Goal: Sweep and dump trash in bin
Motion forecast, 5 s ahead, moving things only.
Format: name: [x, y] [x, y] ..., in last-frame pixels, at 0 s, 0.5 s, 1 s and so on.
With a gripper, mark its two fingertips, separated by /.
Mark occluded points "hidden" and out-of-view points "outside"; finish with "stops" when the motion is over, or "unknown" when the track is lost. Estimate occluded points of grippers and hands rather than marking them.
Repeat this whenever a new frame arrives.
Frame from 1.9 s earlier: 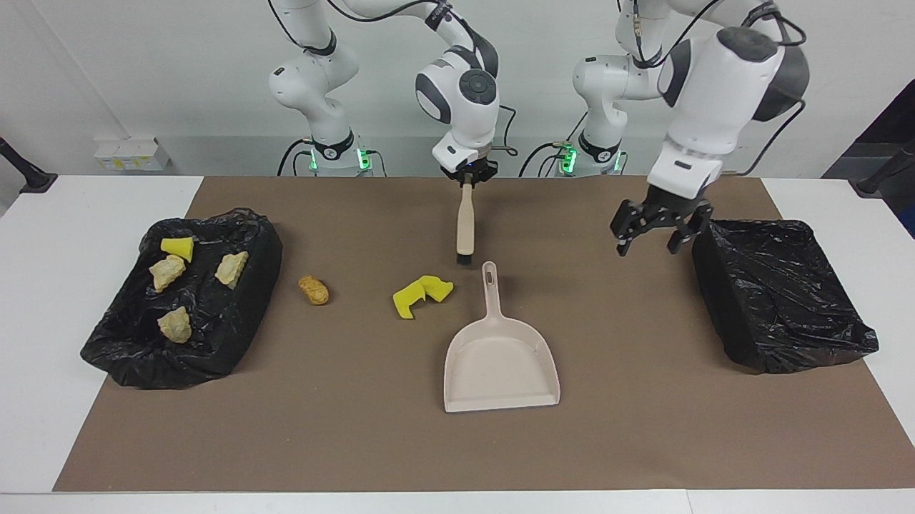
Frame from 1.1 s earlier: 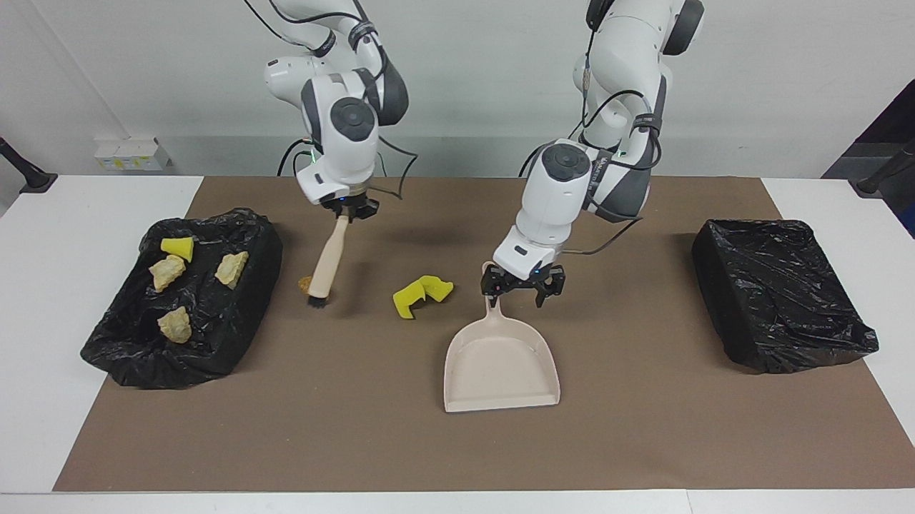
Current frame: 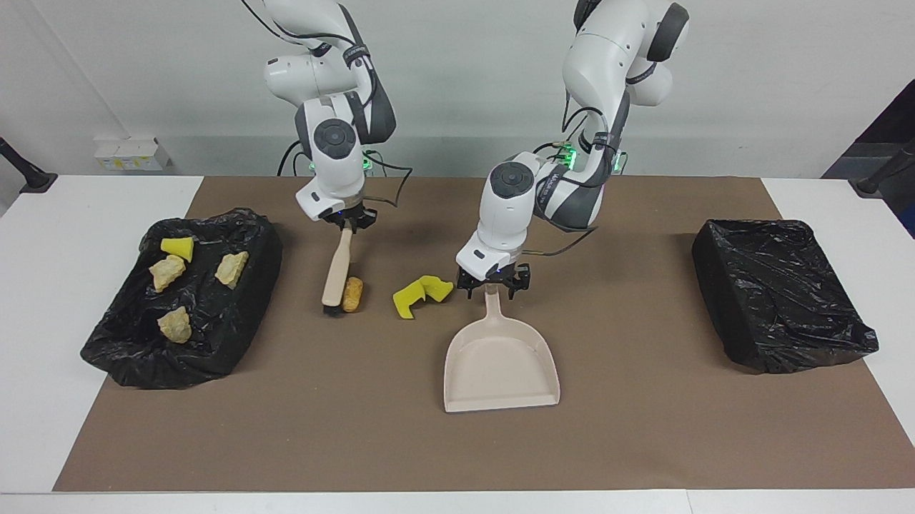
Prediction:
beige hand brush: [337, 268] [395, 260] [401, 257] [402, 252] [404, 250] [419, 254] [455, 253] [493, 242] [452, 263] [444, 297] [486, 286]
beige dustpan: [500, 353] [497, 353] [497, 353] [551, 328] [556, 293] [548, 274] [538, 280] [538, 281] [533, 288] stops
brown potato-like lump: [352, 294] [413, 284] [419, 284] [423, 284] [426, 284] [436, 282] [474, 281] [526, 279] [522, 293] [521, 294] [537, 292]
yellow-green sponge piece: [409, 298] [435, 296] [442, 296] [446, 293] [446, 292] [449, 291] [470, 298] [469, 311] [469, 311] [470, 311] [512, 297]
yellow sponge piece: [436, 288] [457, 284] [465, 284] [470, 283] [470, 283] [474, 282] [499, 277] [543, 268] stops
robot's left gripper: [472, 297]/[509, 298] [487, 295]/[501, 295] [513, 294]/[527, 296] [588, 263]/[602, 269] [610, 239]/[619, 249] [607, 239]/[613, 249] [595, 243]/[602, 253] [595, 243]/[602, 253] [589, 248]/[596, 258] stops
robot's right gripper: [347, 230]/[357, 231] [390, 223]/[400, 223] [400, 221]/[410, 221] [397, 214]/[408, 214] [393, 210]/[403, 210] [415, 220]/[425, 220] [450, 219]/[460, 218] [492, 203]/[502, 201] [445, 223]/[455, 223] [419, 260]/[429, 259] [464, 251]/[473, 248]

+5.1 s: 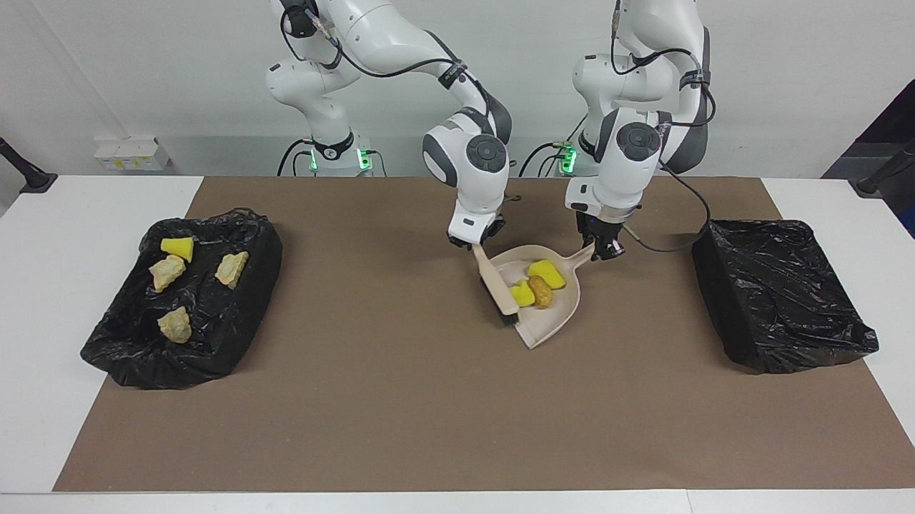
beige hand brush: [495, 283] [488, 281] [460, 268] [458, 258] [477, 243] [499, 231] [501, 230] [496, 224] stops
beige dustpan: [532, 291] [532, 291] [545, 304] [604, 310] [672, 309] [731, 305] [780, 288] [803, 266] [821, 243] [836, 236] [854, 246]
brown potato-like lump: [540, 291] [555, 296] [567, 304] [624, 307] [687, 306] [741, 301] [790, 282] [820, 262] [832, 243] [790, 256] [768, 266]
yellow-green sponge piece: [520, 294] [522, 304] [534, 319] [597, 328] [668, 333] [728, 331] [776, 309] [793, 284] [793, 262] [763, 267] [749, 274]
yellow sponge piece: [546, 274] [545, 273] [553, 283] [602, 289] [659, 291] [709, 289] [757, 271] [787, 249] [804, 227] [799, 231] [806, 244]
robot's left gripper: [587, 250]/[595, 259] [587, 250]/[595, 259] [587, 252]/[596, 261] [631, 254]/[645, 260] [684, 241]/[699, 246] [733, 236]/[750, 239] [781, 217]/[797, 221] [824, 193]/[841, 197] [861, 164]/[879, 168] [878, 161]/[896, 166] [913, 163]/outside
robot's right gripper: [471, 247]/[480, 244] [462, 245]/[472, 242] [435, 229]/[445, 226] [429, 221]/[439, 218] [457, 203]/[467, 201] [490, 194]/[500, 194] [491, 194]/[500, 194] [486, 195]/[508, 195] [479, 183]/[515, 182] [440, 189]/[481, 185] [391, 214]/[434, 208]

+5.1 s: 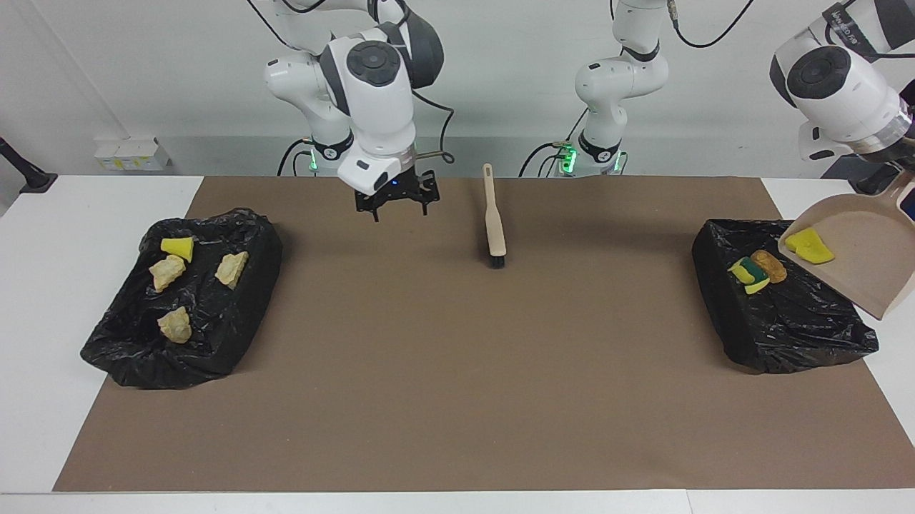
beige dustpan: [858, 248] [858, 251] [860, 249] [862, 234] [842, 241] [752, 278] [696, 293] [655, 304] [562, 323] [511, 326] [497, 327]
yellow sponge piece: [809, 246] [808, 250] [813, 247] [799, 264] [806, 280] stops
robot's left gripper: [912, 165]/outside [911, 170]/outside outside outside [853, 176]/[872, 181] [760, 208]/[778, 212] [685, 222]/[702, 223] [634, 235]/[650, 236] [538, 262]/[552, 263] [500, 264]/[513, 265] [493, 266]/[506, 267]
robot's right gripper: [382, 217]/[425, 211] [305, 226]/[354, 217] [217, 206]/[272, 204] [196, 195]/[249, 196] stops

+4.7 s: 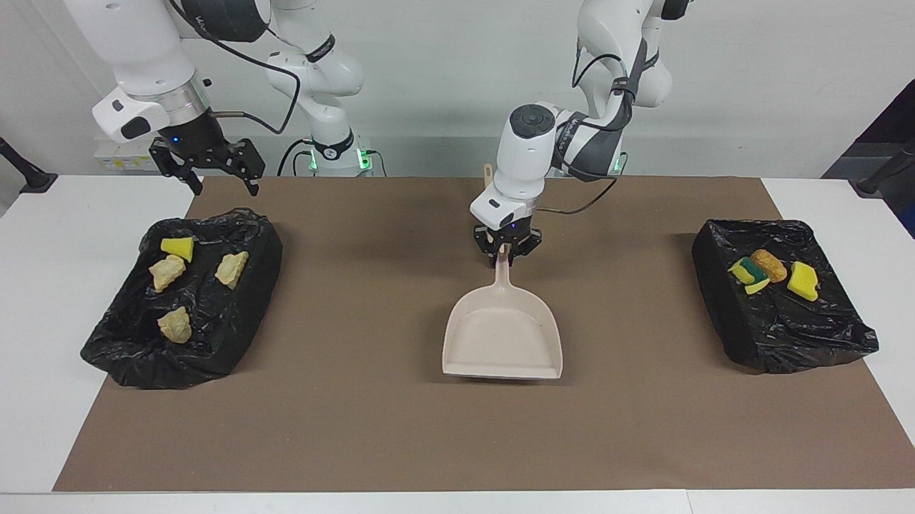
beige dustpan: [502, 324] [495, 328] [481, 328] stops
robot's left gripper: [495, 264]/[509, 265] [490, 269]/[503, 270] [479, 270]/[492, 272] [469, 274]/[488, 275] [477, 276]/[516, 272] [560, 272]/[600, 265] [643, 258]/[687, 255] [704, 240]/[750, 241] [720, 199]/[772, 201] [714, 163]/[767, 164] [716, 162]/[768, 161]

